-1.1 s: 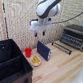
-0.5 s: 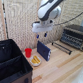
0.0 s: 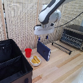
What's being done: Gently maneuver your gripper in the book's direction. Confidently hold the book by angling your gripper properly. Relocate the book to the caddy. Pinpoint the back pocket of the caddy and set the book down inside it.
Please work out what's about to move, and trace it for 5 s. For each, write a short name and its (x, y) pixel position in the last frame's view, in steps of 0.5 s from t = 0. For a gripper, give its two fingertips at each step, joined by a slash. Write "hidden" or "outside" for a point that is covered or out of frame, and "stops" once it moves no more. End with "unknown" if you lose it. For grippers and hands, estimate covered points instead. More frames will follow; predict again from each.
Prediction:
dark blue book: (44, 51) (44, 51) (44, 51) (43, 51) (43, 51) (42, 51) (43, 46) (43, 38) (42, 32) (39, 30) (34, 28)
gripper: (47, 38)/(40, 39) (47, 42)/(41, 43) (47, 46)/(40, 47) (46, 47)/(41, 48) (43, 48)/(42, 48) (42, 48)/(40, 48) (44, 42)/(42, 42) (44, 34)/(42, 34) (45, 28)/(43, 28) (43, 26)/(41, 26) (38, 24)/(36, 24)

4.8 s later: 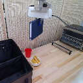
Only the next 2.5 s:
dark blue book: (36, 29) (31, 26) (25, 25) (18, 25) (11, 30) (4, 38)
gripper: (40, 25)/(38, 25) (35, 23)/(33, 22) (30, 21)/(28, 20) (23, 20)/(22, 20) (15, 25)/(13, 24) (6, 34)/(5, 33)

